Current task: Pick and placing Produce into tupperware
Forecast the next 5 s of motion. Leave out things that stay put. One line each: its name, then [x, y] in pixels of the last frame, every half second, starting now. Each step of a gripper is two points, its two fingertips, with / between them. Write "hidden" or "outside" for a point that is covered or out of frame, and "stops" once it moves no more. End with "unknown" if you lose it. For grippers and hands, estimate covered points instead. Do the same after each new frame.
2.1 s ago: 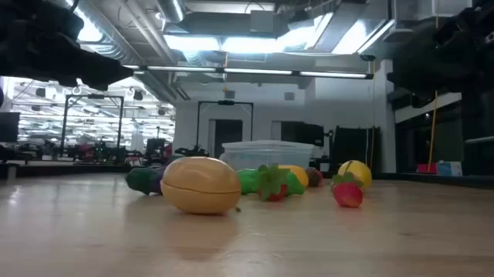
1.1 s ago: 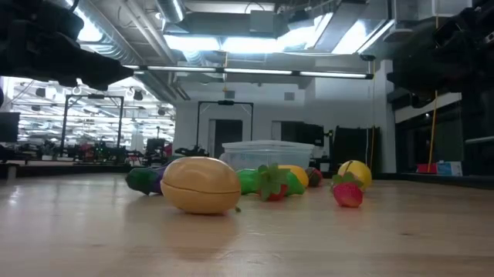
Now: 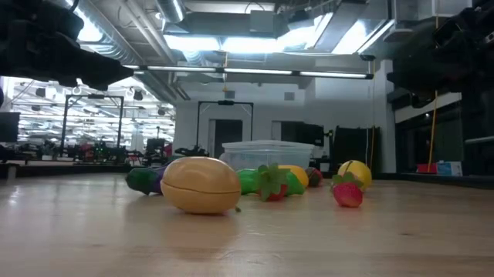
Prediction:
robot's left gripper: [132, 74]/[119, 67] [132, 74]/[119, 67] [132, 74]/[119, 67] [132, 72]/[119, 68] [132, 71]/[118, 68] [137, 65]/[128, 60] [138, 64]/[132, 57] [146, 55]/[140, 44] [180, 47]/[176, 40] [198, 73]/[196, 70] [200, 88]/[199, 87]
robot's right gripper: [401, 71]/[388, 83] [401, 71]/[388, 83] [401, 73]/[388, 81] [401, 70]/[388, 79] [401, 71]/[388, 80] [401, 71]/[388, 80] [395, 73]/[385, 84] [395, 48]/[384, 59] [375, 57]/[367, 63] [361, 87]/[352, 89] [340, 129]/[327, 126]

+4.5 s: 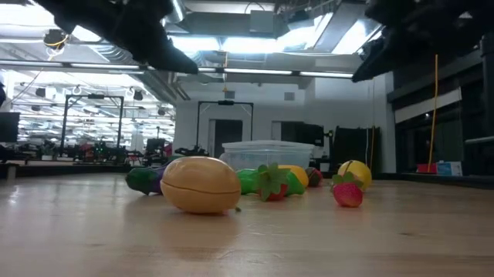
red toy chili pepper: [313, 177] [313, 177] [313, 177] [313, 177] [310, 177] [311, 177] [314, 177] [316, 172] [311, 139] [307, 92] [320, 86]
robot's left gripper: [198, 73]/[196, 70] [200, 88]/[199, 87] [198, 90]/[197, 89] [196, 92]/[195, 92] [196, 93]/[194, 93] [195, 94]/[194, 93] stops
robot's right gripper: [361, 87]/[352, 89] [340, 129]/[327, 126] [323, 150]/[308, 143] [327, 175]/[309, 168] [319, 182]/[302, 175] [316, 186]/[298, 178] [318, 195]/[301, 187] [313, 193]/[302, 187] [297, 134]/[291, 130] [298, 91]/[295, 91] [312, 75]/[308, 78]

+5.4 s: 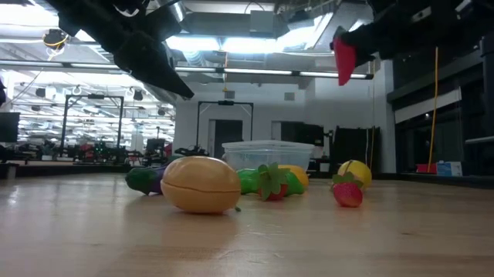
red toy chili pepper: [344, 57] [335, 75] [331, 76] [311, 89] [290, 102] [270, 115] [272, 137] [271, 151] [270, 159] [268, 166] [267, 168]
robot's right gripper: [341, 47]/[332, 52] [329, 66]/[326, 70] [324, 71]/[323, 74] [290, 73]/[289, 77] [264, 94]/[263, 97] [263, 113]/[262, 116] [263, 144]/[262, 146] [263, 147]/[263, 148] [259, 159]/[260, 160] [259, 160]/[260, 160] [257, 144]/[258, 144]

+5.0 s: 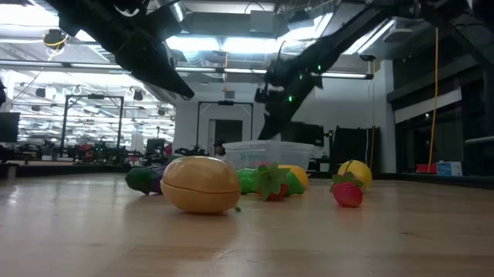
robot's left gripper: [194, 96]/[192, 96] [193, 96]/[192, 96] [194, 92]/[193, 91] [201, 83]/[200, 82] [203, 80]/[202, 78] [202, 80]/[202, 79] [206, 78]/[206, 76] [209, 61]/[209, 60] [198, 40]/[198, 40] [196, 46]/[195, 45] [205, 85]/[203, 86]
robot's right gripper: [257, 144]/[258, 144] [261, 125]/[261, 127] [273, 118]/[271, 124] [304, 81]/[302, 84] [326, 84]/[323, 88] [328, 94]/[325, 98] [328, 94]/[325, 99] [330, 94]/[326, 98] [334, 85]/[329, 89] [356, 86]/[350, 90] [371, 101]/[366, 105]

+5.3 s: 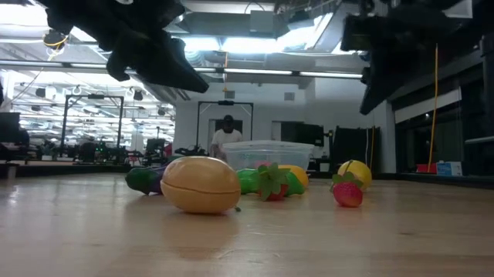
yellow toy lemon: [354, 176] [354, 176] [354, 176] [354, 176] [354, 176] [354, 176] [352, 176] [341, 175] [344, 175] [347, 175] [348, 175]
robot's left gripper: [208, 89]/[206, 90] [202, 101]/[201, 103] stops
robot's right gripper: [362, 116]/[361, 119] [335, 109]/[339, 113] [338, 144]/[344, 147] [334, 145]/[338, 147] [331, 145]/[344, 149] [334, 146]/[364, 153] [339, 172]/[373, 176] [330, 187]/[365, 191] [323, 186]/[357, 189] [323, 186]/[357, 189] [329, 186]/[354, 189]

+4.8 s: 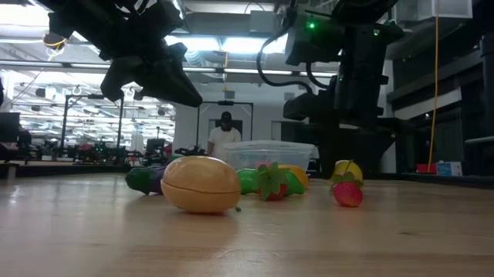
yellow toy lemon: [347, 175] [350, 175] [343, 144] [337, 114] [330, 104] [325, 114] [323, 84] [319, 82] [314, 87] [310, 92] [288, 101]
robot's left gripper: [201, 103]/[199, 105] [201, 103]/[199, 104] [200, 104]/[200, 104] [200, 103]/[200, 104] [201, 103]/[199, 104] [200, 103]/[199, 104] [200, 104]/[200, 104] [200, 103]/[199, 104] [201, 103]/[199, 104] [208, 100]/[208, 100] [224, 73]/[224, 73]
robot's right gripper: [327, 186]/[356, 189] [333, 187]/[357, 188] [328, 178]/[349, 180] [315, 110]/[333, 118] [317, 107]/[334, 117] [308, 114]/[319, 126] [312, 73]/[313, 87] [320, 83]/[324, 94] [318, 90]/[325, 98] [300, 90]/[304, 98] [279, 98]/[284, 104]

